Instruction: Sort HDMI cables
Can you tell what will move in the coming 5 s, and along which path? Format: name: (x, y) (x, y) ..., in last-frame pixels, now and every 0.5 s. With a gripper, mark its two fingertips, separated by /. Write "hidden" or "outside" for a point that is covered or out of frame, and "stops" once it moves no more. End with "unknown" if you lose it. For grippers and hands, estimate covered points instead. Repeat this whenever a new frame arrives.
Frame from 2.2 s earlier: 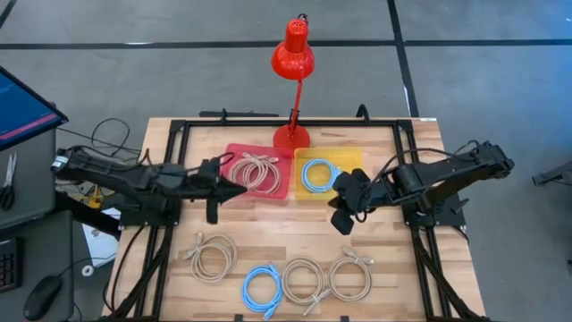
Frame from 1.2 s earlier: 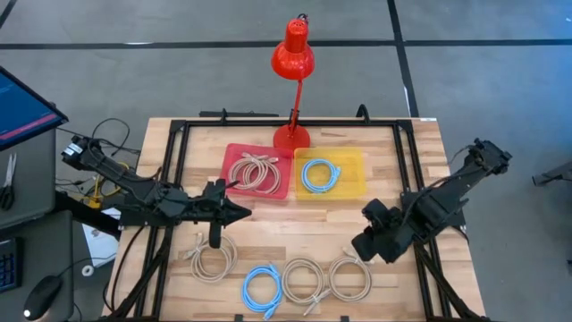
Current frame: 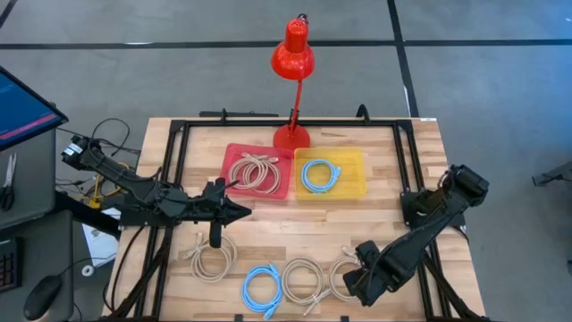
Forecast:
coiled beige cable: (350, 276) (350, 276) (348, 278) (352, 277) (349, 266) (329, 229) (306, 205) (294, 197) (289, 196) (284, 194) (275, 198)
robot's left gripper: (252, 212)/(252, 212) (252, 212)/(252, 212) (252, 212)/(252, 212) (252, 212)/(252, 212) (252, 212)/(252, 212) (255, 199)/(255, 201) (258, 193)/(260, 195) (260, 190)/(258, 189) (271, 192)/(270, 191) (277, 190)/(274, 189) (277, 193)/(275, 192)
robot's right gripper: (366, 280)/(375, 276) (363, 281)/(373, 276) (365, 281)/(370, 279) (369, 282)/(370, 281) (372, 258)/(372, 258) (348, 218)/(348, 218) (317, 194)/(317, 194) (309, 182)/(309, 182) (304, 178)/(304, 178) (303, 178)/(303, 178) (286, 189)/(286, 189)

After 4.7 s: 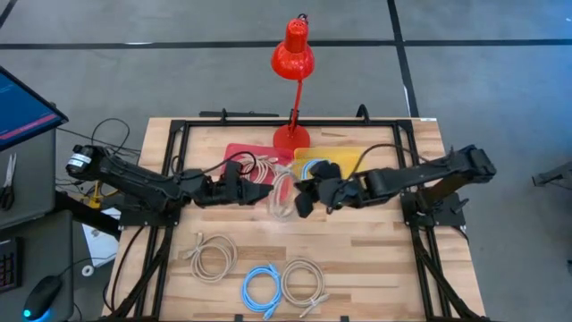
coiled beige cable: (282, 193) (274, 198) (274, 199) (274, 197) (270, 183) (262, 169) (251, 163) (248, 166) stops
robot's left gripper: (277, 190)/(274, 189) (277, 194)/(275, 193) (276, 201)/(276, 201) (271, 199)/(271, 199) (269, 192)/(269, 193) (267, 174)/(267, 175) (259, 158)/(260, 158) (256, 166)/(256, 166) (259, 172)/(259, 172) (260, 169)/(264, 171) (263, 166)/(267, 168)
robot's right gripper: (296, 184)/(296, 184) (285, 187)/(285, 187) (284, 191)/(284, 190) (303, 196)/(304, 192) (327, 197)/(328, 193) (340, 193)/(342, 189) (348, 198)/(350, 194) stops

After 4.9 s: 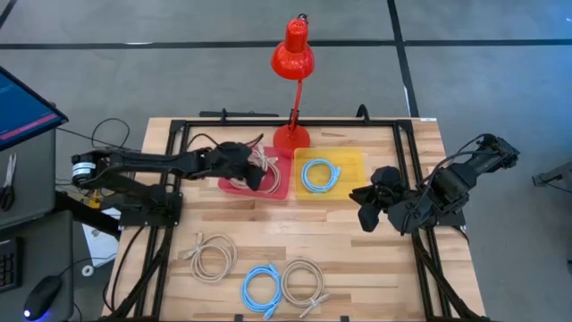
robot's left gripper: (263, 169)/(266, 173) (251, 156)/(252, 159) (247, 189)/(246, 192) (237, 210)/(237, 211) (231, 221)/(231, 221) (232, 220)/(232, 220) (232, 217)/(232, 217) (234, 219)/(234, 220) (234, 220)/(234, 220) (233, 224)/(233, 224) (233, 224)/(233, 225)
robot's right gripper: (350, 195)/(352, 192) (350, 195)/(352, 192) (350, 195)/(352, 192) (350, 197)/(352, 193) (351, 209)/(353, 205) (342, 215)/(343, 210) (331, 227)/(331, 226) (316, 244)/(317, 243) (308, 260)/(312, 258) (310, 275)/(316, 272) (314, 282)/(322, 278)

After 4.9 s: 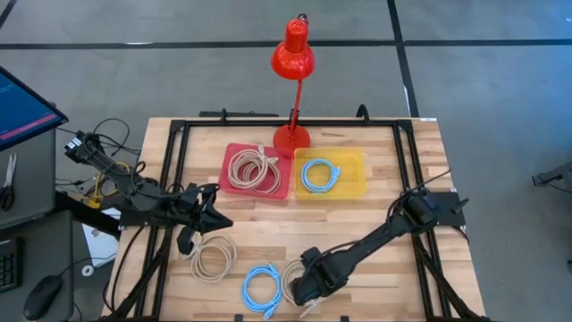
coiled beige cable: (303, 284) (303, 284) (303, 284) (303, 284) (302, 290) (301, 273) (283, 223) (269, 192) (267, 184) (268, 182) (270, 190)
robot's left gripper: (233, 224)/(233, 225) (233, 224)/(233, 225) (233, 225)/(233, 225) (233, 225)/(233, 225) (233, 225)/(233, 225) (233, 225)/(233, 225) (234, 222)/(234, 223) (237, 204)/(237, 205) (244, 180)/(244, 185) (248, 178)/(247, 181) (247, 177)/(246, 181)
robot's right gripper: (314, 282)/(322, 278) (315, 279)/(321, 276) (315, 278)/(319, 276) (315, 277)/(319, 275) (315, 278)/(315, 277) (314, 256)/(314, 256) (300, 206)/(300, 206) (283, 175)/(283, 175) (282, 165)/(282, 165) (280, 161)/(280, 161) (283, 174)/(283, 174)

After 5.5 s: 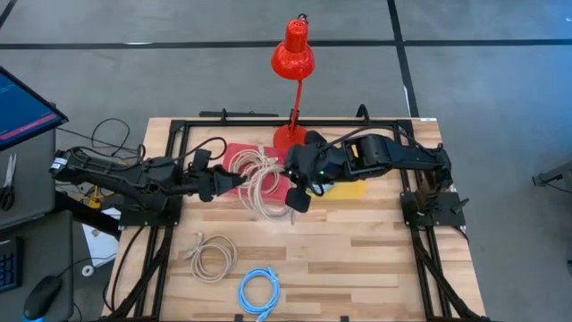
coiled beige cable: (269, 191) (265, 185) (266, 185) (271, 175) (274, 169) (275, 167) (281, 165) (289, 165) stops
robot's left gripper: (247, 177)/(246, 180) (247, 178)/(246, 180) (247, 180)/(247, 181) (253, 164)/(253, 164) (267, 158)/(268, 158) (271, 160)/(271, 160) (265, 151)/(268, 153) (253, 149)/(254, 152) (232, 184)/(231, 185) (228, 219)/(228, 220) (223, 232)/(223, 232)
robot's right gripper: (282, 172)/(282, 172) (276, 168)/(276, 168) (283, 172)/(285, 167) (313, 175)/(317, 166) (322, 179)/(325, 171) (323, 182)/(326, 174) (323, 182)/(327, 174) (325, 189)/(327, 180) (325, 193)/(329, 186) stops

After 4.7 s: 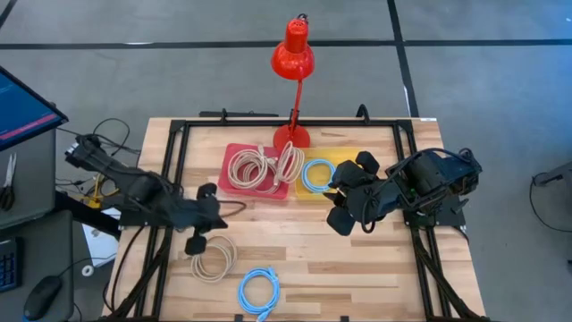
coiled beige cable: (212, 258) (212, 258) (212, 258) (212, 258) (213, 261) (217, 250) (226, 202) (243, 159) (261, 155) (267, 161) (266, 165)
robot's left gripper: (227, 226)/(227, 226) (224, 234)/(224, 234) (225, 239)/(221, 245) (228, 246)/(222, 255) (229, 251)/(225, 257) (228, 252)/(228, 252) (232, 180)/(232, 180) (234, 133)/(235, 133) (257, 133)/(257, 134) (262, 145)/(262, 145) (260, 145)/(263, 149)

